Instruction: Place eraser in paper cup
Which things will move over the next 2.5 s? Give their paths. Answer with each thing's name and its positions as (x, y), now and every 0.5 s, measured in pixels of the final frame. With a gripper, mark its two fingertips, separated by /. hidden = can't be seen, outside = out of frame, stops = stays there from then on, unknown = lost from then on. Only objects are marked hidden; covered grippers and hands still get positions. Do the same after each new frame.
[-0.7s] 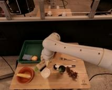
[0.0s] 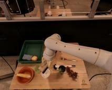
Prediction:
tan and black eraser: (43, 68) (43, 71) (43, 73) (44, 75) stops
robot's right gripper: (46, 65)/(45, 65) (46, 68)/(45, 67) (46, 70)/(45, 70) (47, 72)/(45, 71) (50, 75)/(41, 68) (51, 75)/(40, 67)

